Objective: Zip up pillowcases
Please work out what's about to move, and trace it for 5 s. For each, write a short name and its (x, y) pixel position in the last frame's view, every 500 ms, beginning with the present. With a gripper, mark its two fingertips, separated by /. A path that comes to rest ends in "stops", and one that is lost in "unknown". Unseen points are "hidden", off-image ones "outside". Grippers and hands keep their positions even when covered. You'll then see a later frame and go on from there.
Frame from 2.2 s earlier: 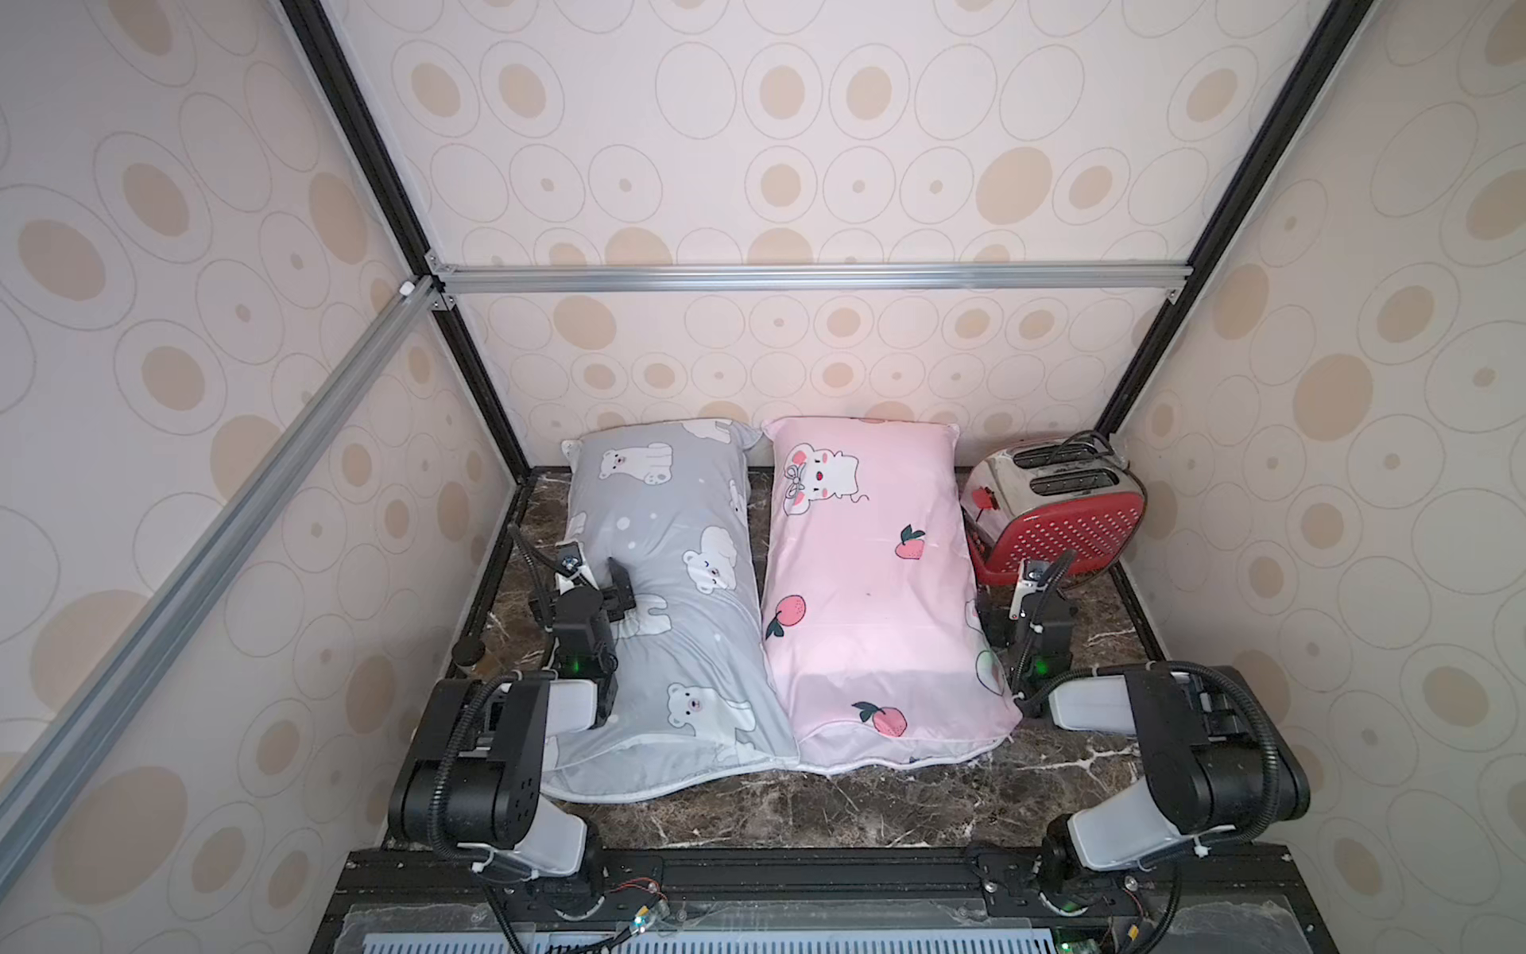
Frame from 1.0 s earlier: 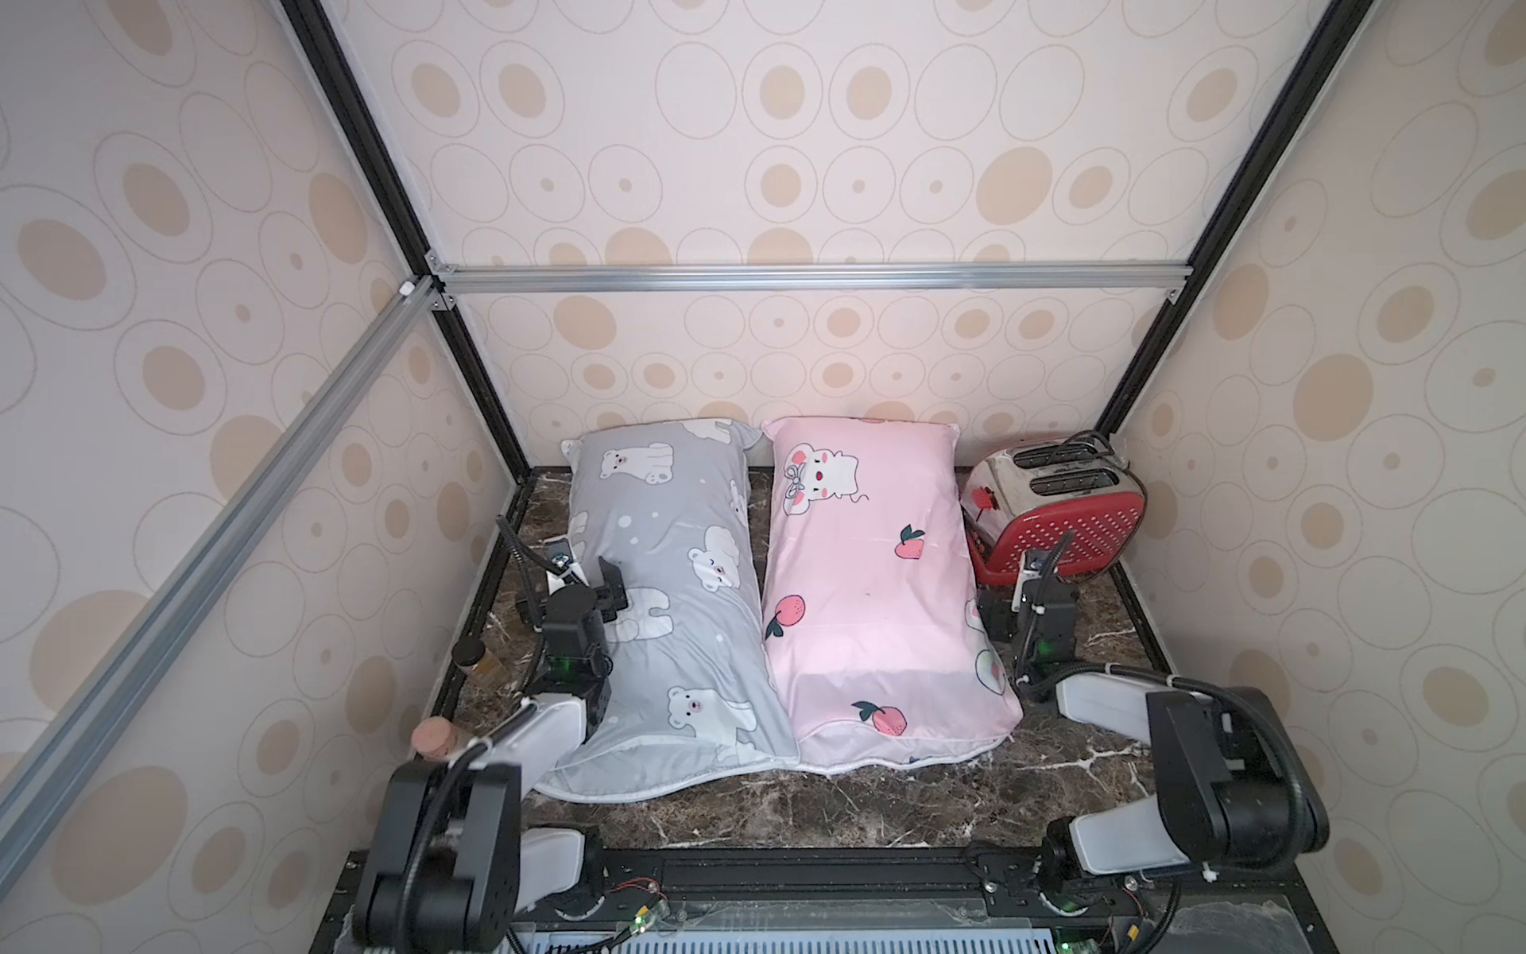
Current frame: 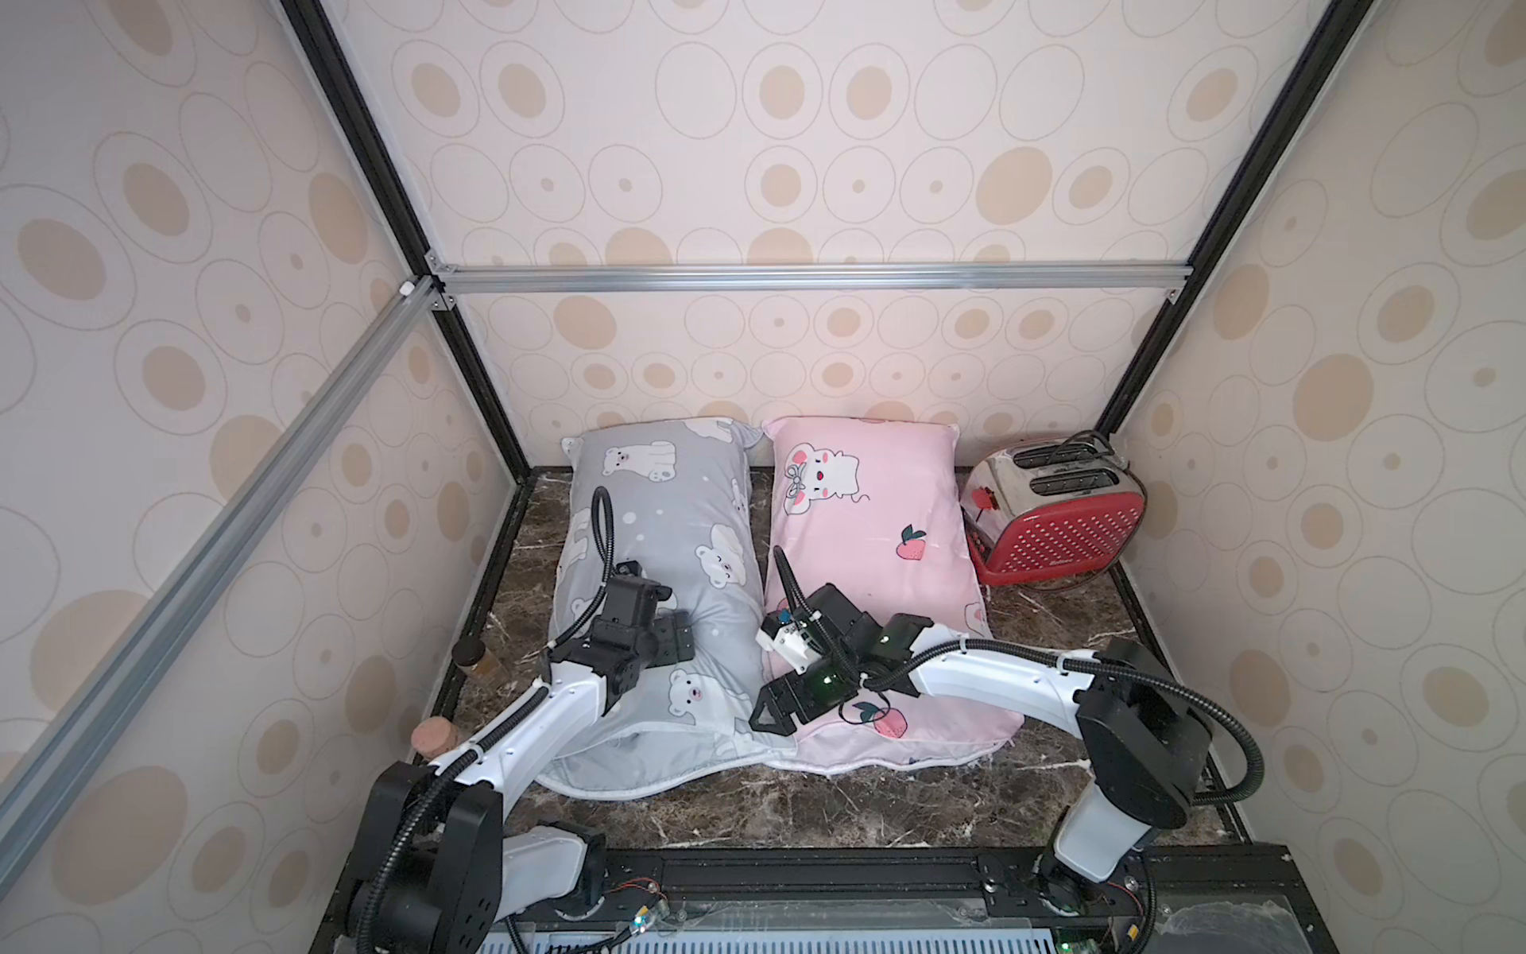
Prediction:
left gripper: (689, 615)/(691, 656) (691, 609)/(694, 652) (688, 602)/(691, 647) (686, 604)/(689, 651) (743, 703)/(736, 727) (753, 699)/(744, 723) (763, 695)/(752, 719) (763, 694)/(752, 720) (769, 694)/(763, 707) stops
right gripper: (754, 723)/(785, 732) (761, 736)/(785, 742) (770, 740)/(783, 745) (769, 729)/(773, 735) (766, 708)/(768, 715) (767, 704)/(769, 711) (768, 700)/(770, 707) (768, 699)/(770, 706) (768, 695)/(770, 702) stops

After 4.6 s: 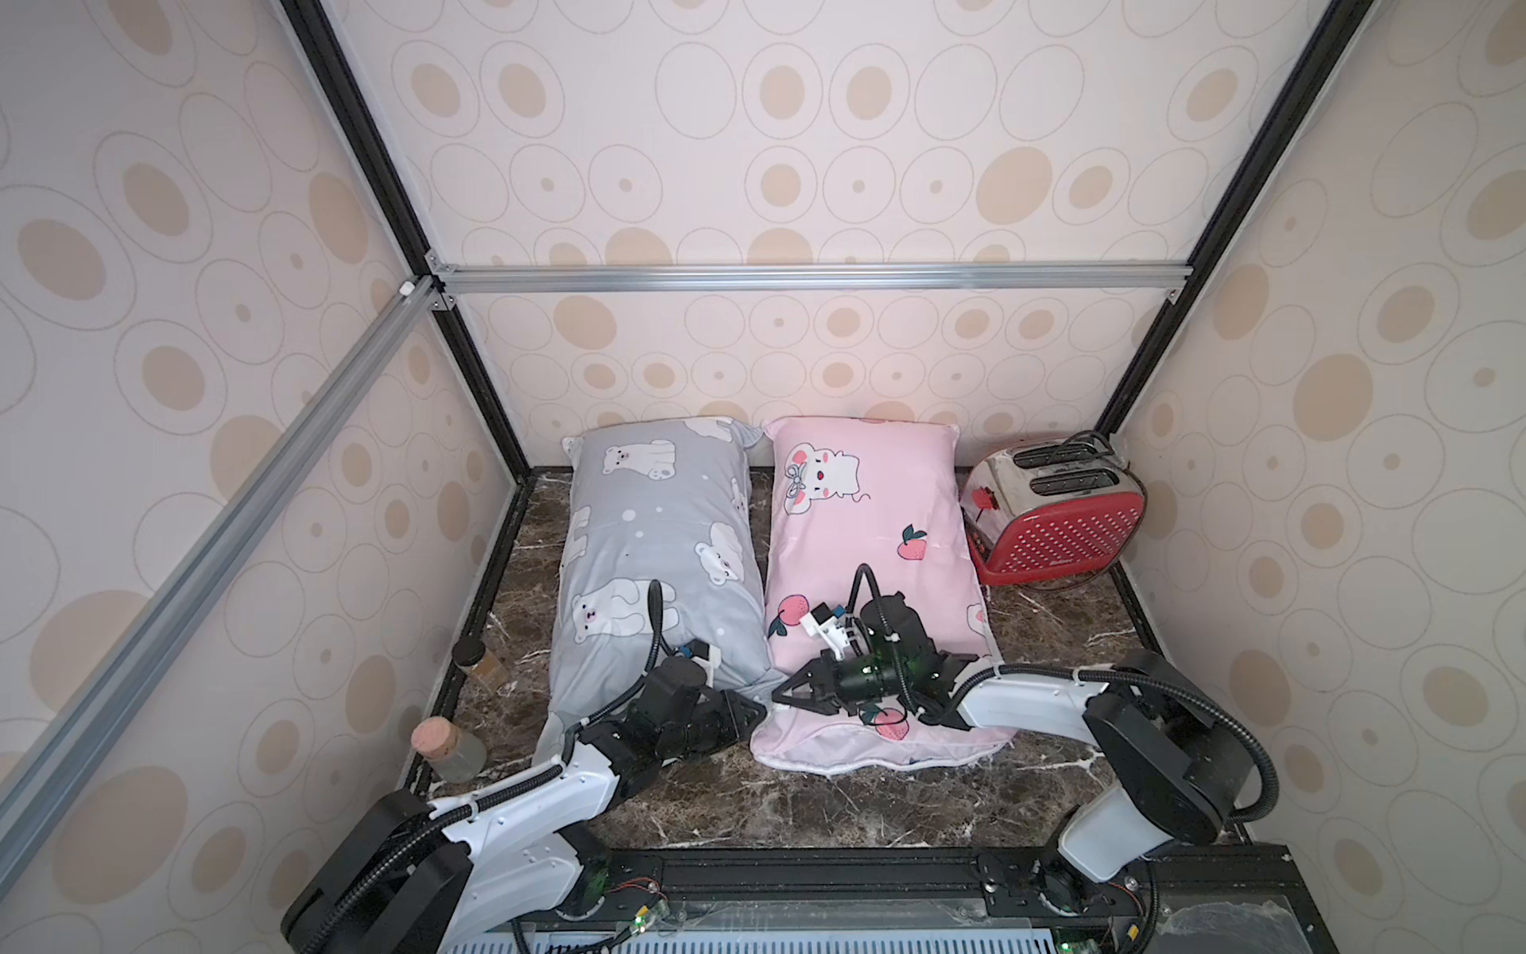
left gripper: (768, 708)/(763, 715) (769, 699)/(765, 705) (770, 690)/(767, 695) (771, 682)/(769, 687) (774, 676)/(772, 681) (777, 670)/(775, 675) (776, 674)/(774, 679) (774, 678)/(772, 684) (771, 680)/(766, 692) (770, 680)/(761, 698) (773, 680)/(770, 687)

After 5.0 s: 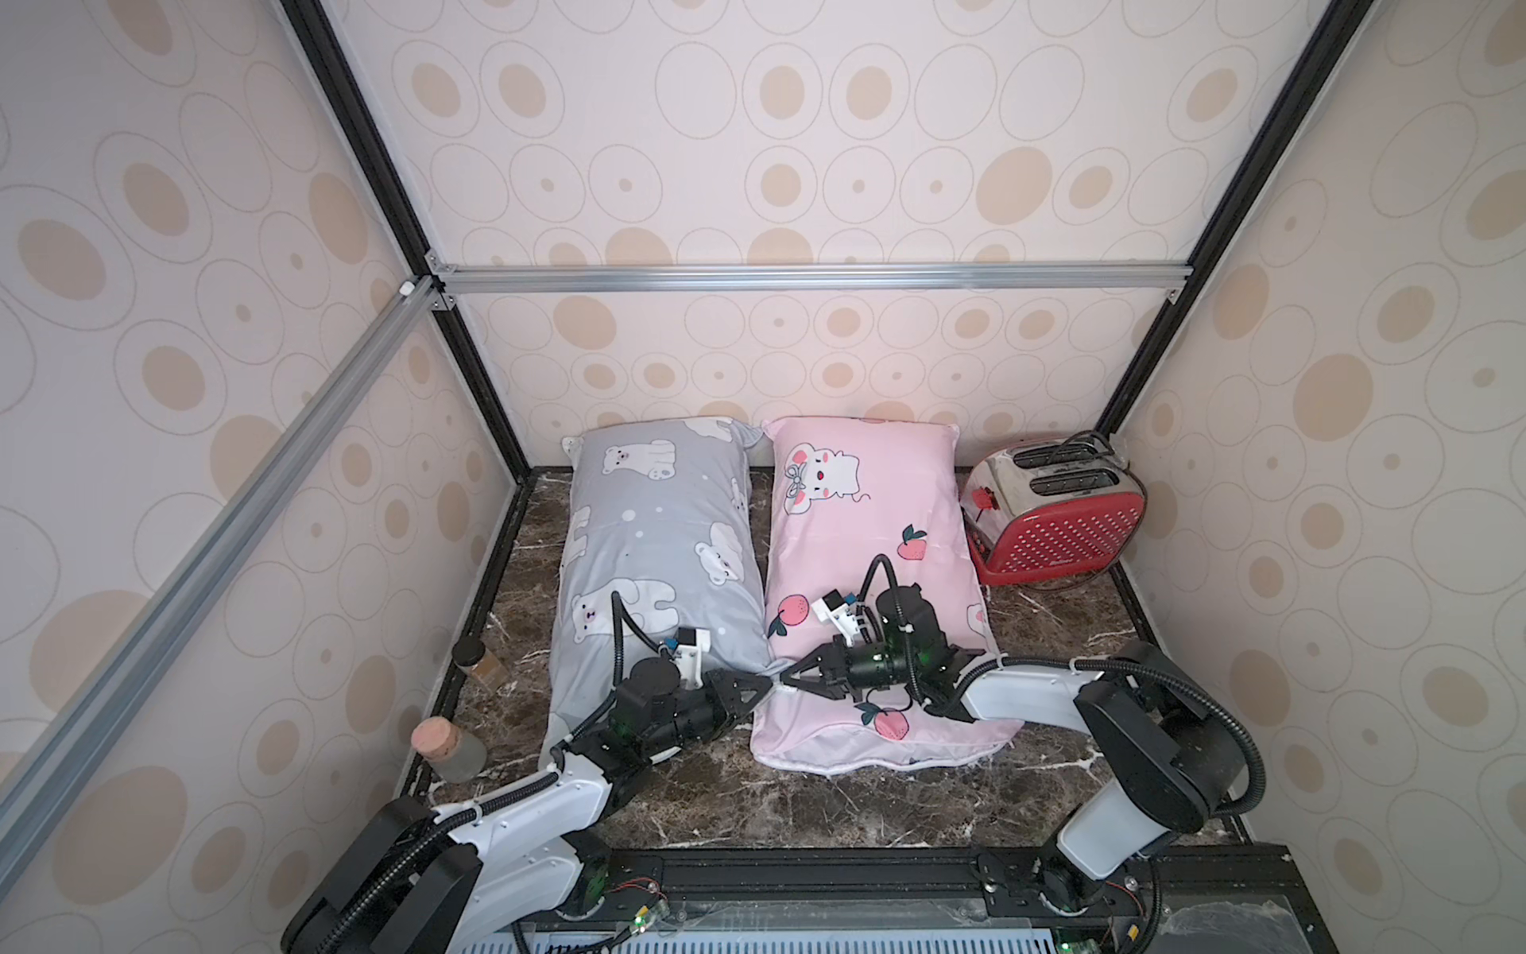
left gripper: (772, 680)/(770, 687) (775, 677)/(773, 683) (777, 675)/(775, 680) (776, 678)/(773, 683) (775, 680)/(769, 690) (775, 680)/(763, 698) (756, 690)/(749, 703) (728, 706)/(726, 713) (682, 732)/(680, 740) (660, 755)/(656, 762) (680, 689)/(667, 723)
right gripper: (780, 675)/(782, 682) (777, 675)/(780, 682) (775, 676)/(778, 683) (778, 680)/(781, 686) (779, 681)/(781, 687) (777, 680)/(780, 687) (782, 677)/(785, 684) (788, 675)/(790, 682) (799, 673)/(801, 681) (822, 667)/(824, 674) (856, 649)/(877, 662)

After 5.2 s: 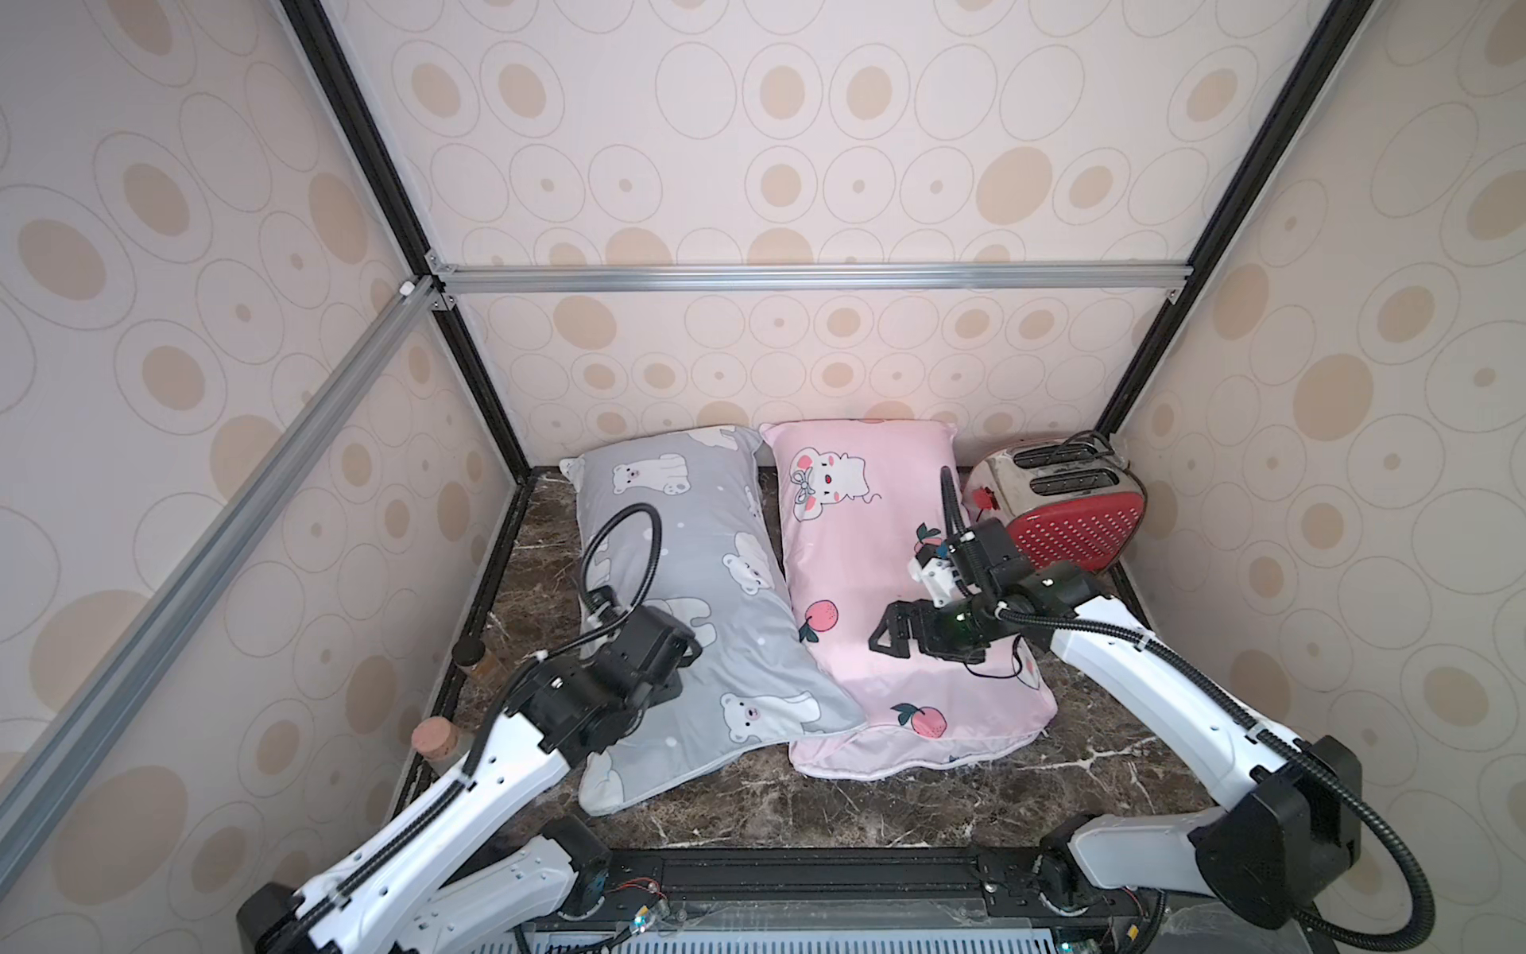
grey bear-print pillow: (687, 618) (689, 620) (650, 607) (629, 601) stops
pink strawberry-print pillow: (897, 603) (894, 603) (858, 599) (840, 596) stops
left gripper: (696, 639)/(677, 692) (808, 632)/(775, 675) (855, 578)/(834, 628) (865, 553)/(854, 598) (854, 546)/(849, 582) (848, 538)/(845, 574) (846, 537)/(844, 572) (846, 541)/(843, 576) (853, 565)/(846, 597) (901, 666)/(898, 675) (906, 677)/(904, 682)
right gripper: (870, 639)/(904, 656) (949, 608)/(947, 644) (931, 650)/(929, 690) (905, 669)/(899, 708) (901, 689)/(882, 725) (909, 727)/(914, 747) (922, 744)/(930, 755) (926, 744)/(930, 751) (919, 733)/(921, 740) (909, 705)/(912, 713) (908, 697)/(911, 704)

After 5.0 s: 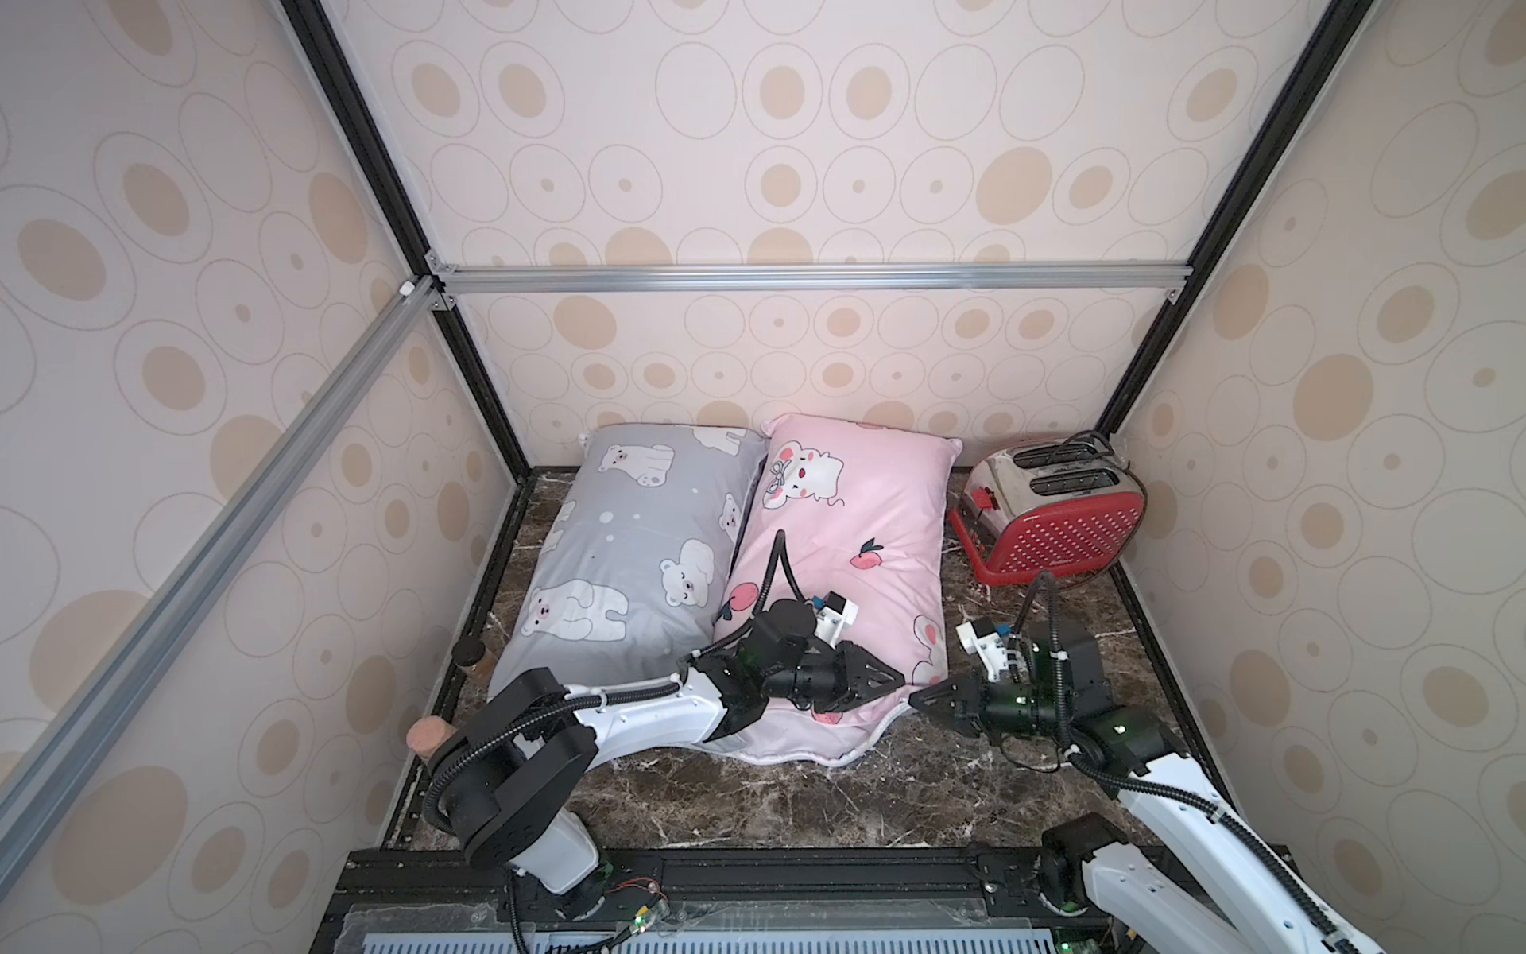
left gripper: (906, 677)/(904, 682) (908, 680)/(906, 684) (910, 680)/(904, 688) (911, 680)/(904, 689) (913, 682)/(906, 691) (913, 682)/(906, 692) (913, 684)/(908, 692) (913, 684)/(908, 694) (918, 693)/(914, 700) (914, 698)/(912, 704) (885, 708)/(883, 715)
right gripper: (908, 696)/(911, 704) (908, 692)/(911, 696) (907, 690)/(909, 696) (910, 687)/(913, 694) (911, 685)/(913, 692) (911, 684)/(913, 692) (913, 689)/(916, 696) (916, 689)/(918, 696) (919, 691)/(921, 698) (924, 696)/(927, 704) (941, 700)/(944, 707)

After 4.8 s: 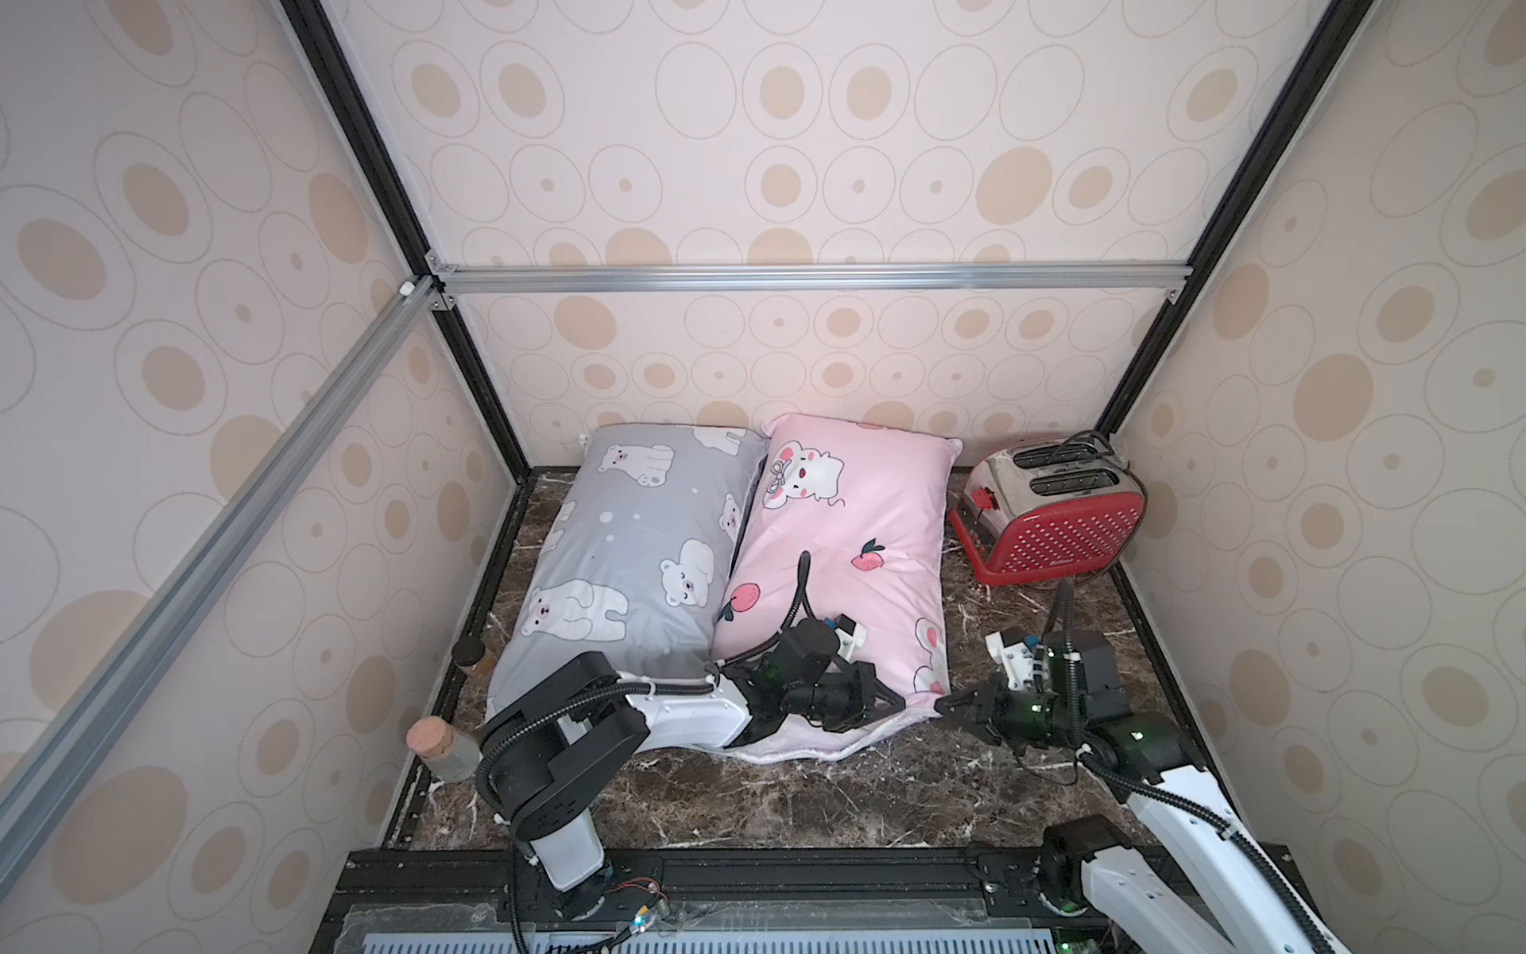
grey bear-print pillow: (629, 599) (629, 599) (629, 599) (629, 599) (627, 596) (625, 590) (622, 576) stops
left gripper: (906, 701)/(904, 708) (843, 722)/(841, 729) (781, 748)/(776, 755) (777, 666)/(768, 706) (664, 618)/(709, 639) (553, 605)/(645, 595) (555, 592)/(639, 583) (550, 588)/(629, 575) (548, 587)/(621, 572) stops
right gripper: (932, 701)/(935, 708) (960, 697)/(962, 704) (988, 686)/(990, 693) (1004, 632)/(1000, 662) (992, 608)/(987, 650) (969, 609)/(970, 645) (973, 602)/(982, 637) (973, 601)/(988, 635) (974, 605)/(992, 636) stops

